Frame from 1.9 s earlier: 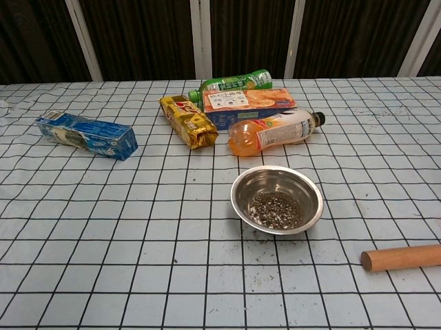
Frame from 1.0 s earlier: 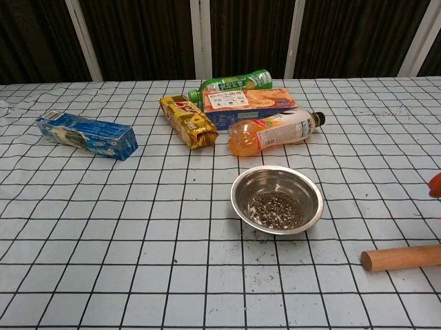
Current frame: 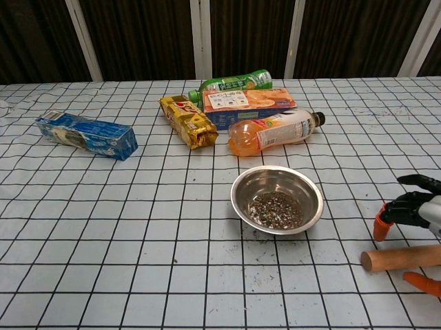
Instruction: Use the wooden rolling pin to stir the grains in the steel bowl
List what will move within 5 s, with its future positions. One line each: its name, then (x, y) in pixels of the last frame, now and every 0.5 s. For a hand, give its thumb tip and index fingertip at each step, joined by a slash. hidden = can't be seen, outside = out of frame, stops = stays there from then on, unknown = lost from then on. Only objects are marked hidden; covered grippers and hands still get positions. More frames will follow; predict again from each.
wooden rolling pin: (402, 258) (402, 258) (402, 257) (403, 257) (403, 253) (404, 238) (408, 200) (425, 114) (426, 91) (371, 74) (325, 83)
five-fingered robot hand: (404, 276)/(378, 239) (393, 277)/(371, 244) (388, 272)/(371, 248) (387, 270)/(372, 250) (387, 265)/(375, 247) (390, 249)/(377, 228) (397, 208)/(385, 184) (421, 103)/(413, 76) (435, 19)/(435, 0) (400, 2)/(399, 0) (340, 12)/(346, 0)

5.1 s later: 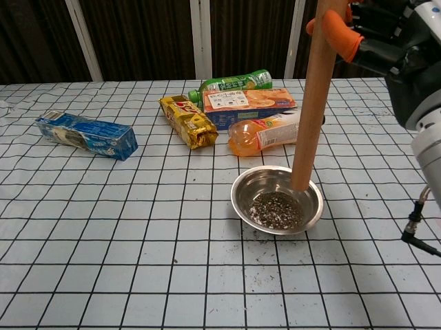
wooden rolling pin: (316, 85) (298, 91) (293, 115) (295, 129) (296, 124) (298, 122) (303, 119) (347, 64) (426, 61) (411, 145) (404, 158)
five-fingered robot hand: (329, 14)/(336, 0) (307, 25)/(319, 7) (299, 56)/(312, 37) (300, 74)/(314, 54) (302, 67)/(316, 47) (303, 65)/(317, 44) (308, 62)/(321, 45) (354, 3)/(363, 0) (419, 36)/(423, 11) (418, 135)/(400, 64) outside

